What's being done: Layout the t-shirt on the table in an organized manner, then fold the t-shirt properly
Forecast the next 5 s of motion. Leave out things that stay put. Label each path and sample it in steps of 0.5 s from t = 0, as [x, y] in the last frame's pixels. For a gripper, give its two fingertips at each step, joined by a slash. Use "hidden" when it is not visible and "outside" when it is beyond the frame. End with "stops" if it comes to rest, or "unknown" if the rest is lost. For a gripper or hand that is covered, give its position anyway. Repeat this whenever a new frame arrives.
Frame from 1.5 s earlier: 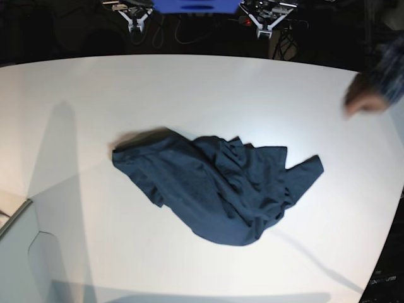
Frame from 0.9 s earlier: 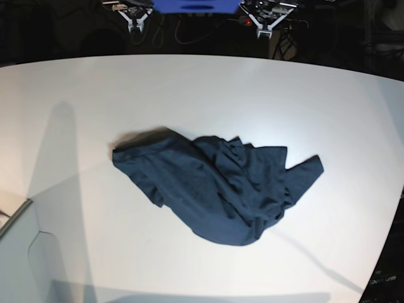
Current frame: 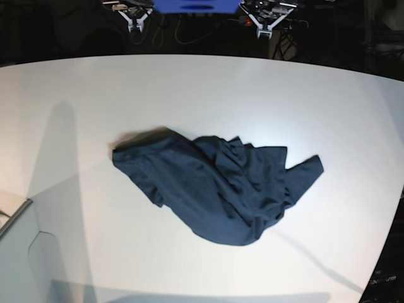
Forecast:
robot's left gripper: [260, 7]/[260, 7] [265, 4]/[265, 4] [267, 16]/[267, 16] [270, 11]/[270, 11] [287, 7]/[287, 7] [298, 47]/[298, 47] [319, 130]/[319, 130] [327, 150]/[327, 150] [315, 158]/[315, 158] [296, 153]/[296, 153] [284, 149]/[278, 150]
robot's right gripper: [144, 2]/[143, 2] [144, 2]/[144, 2] [150, 0]/[149, 0] [145, 12]/[144, 12] [124, 14]/[123, 14] [85, 54]/[85, 54] [75, 119]/[74, 119] [91, 146]/[90, 145] [114, 156]/[110, 156] [134, 165]/[121, 167] [132, 166]/[119, 169]

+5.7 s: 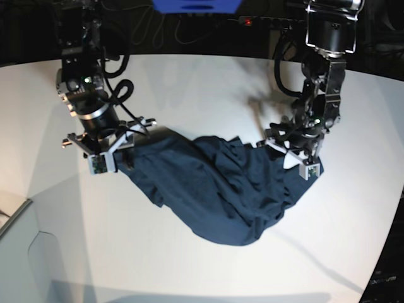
dark blue t-shirt: [218, 184] [218, 184] [222, 179] [225, 173] [228, 170] [224, 175] [221, 181] [206, 219] [179, 220] [169, 210] [168, 207]
robot's left gripper: [291, 152]/[273, 155] [279, 158]/[279, 158] [285, 130]/[284, 131] [325, 118]/[325, 119] [323, 114]/[323, 114] [322, 116]/[322, 116] [328, 160]/[328, 160] [330, 247]/[329, 248] [180, 168]/[180, 168] [143, 138]/[142, 138] [130, 138]/[130, 138]
robot's right gripper: [132, 166]/[119, 169] [124, 161]/[111, 163] [115, 154]/[103, 155] [117, 164]/[104, 165] [142, 185]/[122, 188] [155, 177]/[136, 181] [139, 197]/[138, 198] outside outside [72, 302]/[71, 302] [67, 282]/[44, 281]

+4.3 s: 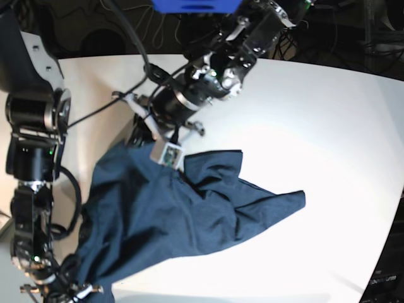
dark blue t-shirt: [169, 211] [168, 208] [168, 205] [165, 201] [160, 196] [158, 193] [158, 193] [158, 193] [167, 189] [181, 182] [184, 175]
robot's left gripper: [135, 142]/[134, 142] [138, 138]/[137, 138] [121, 136]/[120, 136] [137, 113]/[136, 112] [156, 113]/[154, 112] [195, 132]/[167, 117] [256, 158]/[231, 162] [259, 154]/[235, 158] [252, 155]/[251, 155] [302, 159]/[301, 159] [330, 138]/[313, 147]
robot's right gripper: outside [78, 288]/[61, 288] [73, 268]/[49, 269] [85, 246]/[60, 247] [86, 237]/[61, 239] [91, 233]/[66, 235] [98, 205]/[73, 207] [98, 194]/[73, 197] [111, 163]/[86, 166] [169, 106]/[147, 112] [130, 134]/[109, 136]

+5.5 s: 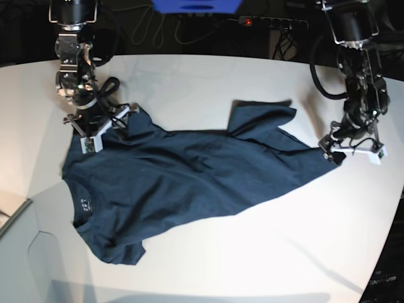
dark blue t-shirt: [177, 177] [177, 177] [178, 177] [181, 181] [193, 205] [194, 232] [199, 215] [204, 200] [208, 194] [204, 189] [197, 188]
robot's left gripper: [350, 139]/[330, 158] [348, 145]/[329, 165] [338, 156]/[334, 161] [348, 184]/[347, 185] outside outside [337, 161]/[337, 161] [344, 137]/[343, 137] [352, 129]/[352, 129] [350, 118]/[349, 119] [356, 139]/[355, 140]
robot's right gripper: [125, 135]/[104, 137] [125, 135]/[103, 137] [125, 135]/[103, 137] [123, 137]/[102, 139] [110, 152]/[88, 154] [99, 148]/[78, 149] [96, 149]/[74, 150] [111, 137]/[89, 139] [126, 145]/[103, 147] [134, 127]/[112, 130] [91, 125]/[89, 125]

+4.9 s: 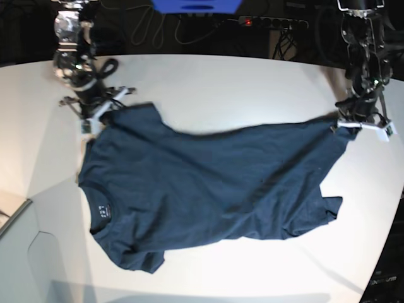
dark blue t-shirt: [199, 184] [189, 202] [189, 235] [199, 241] [208, 246] [217, 241] [227, 232] [211, 230] [202, 229] stops
robot's left gripper: [353, 130]/[353, 130] [370, 189]/[369, 189] outside outside outside outside [384, 301]/[383, 302] [371, 292]/[364, 302] [358, 231]/[346, 246] [354, 171]/[339, 186] [339, 188]/[320, 198]
robot's right gripper: [110, 122]/[108, 123] [50, 174]/[48, 174] outside outside outside outside outside outside [82, 285]/[59, 280] [86, 218]/[60, 216] [93, 198]/[67, 197]

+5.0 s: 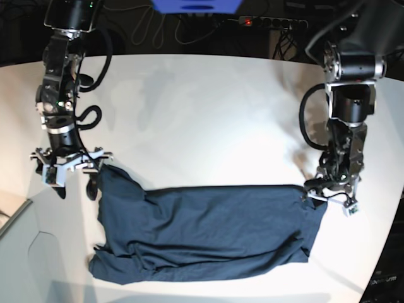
dark blue t-shirt: [202, 229] [202, 229] [202, 229] [202, 229] [202, 229] [203, 229] [207, 223] [205, 217] [188, 201] [192, 194] [196, 193]
robot's left gripper: [339, 188]/[320, 198] [332, 192]/[320, 199] [339, 188]/[318, 199] [338, 181]/[315, 191] [320, 189]/[319, 189] [321, 209]/[320, 209] [341, 183]/[340, 184] [341, 178]/[340, 178] [348, 196]/[347, 196] [348, 172]/[347, 172] [345, 170]/[345, 170]
robot's right gripper: [93, 198]/[67, 197] [92, 200]/[66, 198] [93, 203]/[67, 201] [95, 203]/[69, 201] [95, 198]/[70, 197] [102, 192]/[78, 190] [125, 176]/[102, 178] [108, 168]/[108, 168] [66, 198]/[65, 198] [84, 204]/[84, 204] [95, 208]/[71, 211]

